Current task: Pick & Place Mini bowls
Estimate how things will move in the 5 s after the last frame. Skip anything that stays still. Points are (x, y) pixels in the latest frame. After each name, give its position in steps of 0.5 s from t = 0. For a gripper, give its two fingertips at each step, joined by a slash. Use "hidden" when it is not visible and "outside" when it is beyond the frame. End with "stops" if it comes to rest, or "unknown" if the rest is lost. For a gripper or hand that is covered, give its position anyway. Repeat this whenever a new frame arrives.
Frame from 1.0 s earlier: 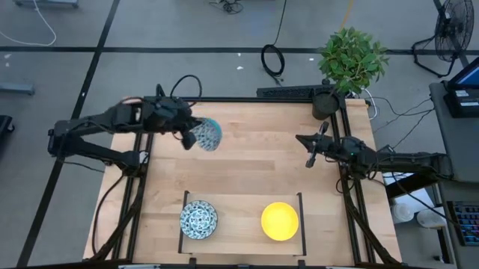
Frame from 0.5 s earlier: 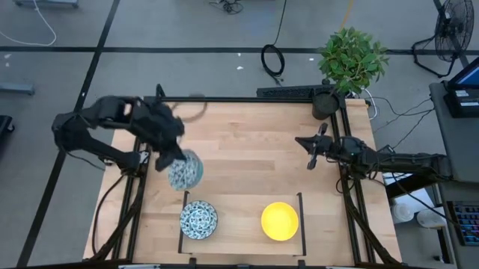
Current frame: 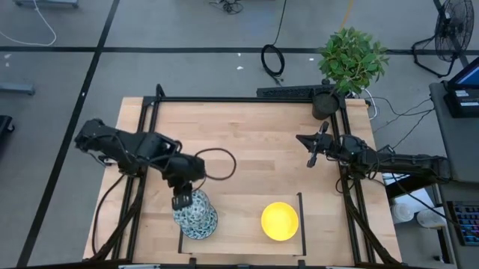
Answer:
blue patterned mini bowl: (191, 208) (194, 218) (198, 221) stops
robot's left gripper: (190, 194)/(190, 195) (194, 201)/(194, 202) (193, 203)/(194, 205) (203, 201)/(203, 205) (192, 170)/(192, 174) (173, 151)/(172, 155) (173, 159)/(172, 163) (180, 162)/(179, 166) (183, 166)/(182, 170) stops

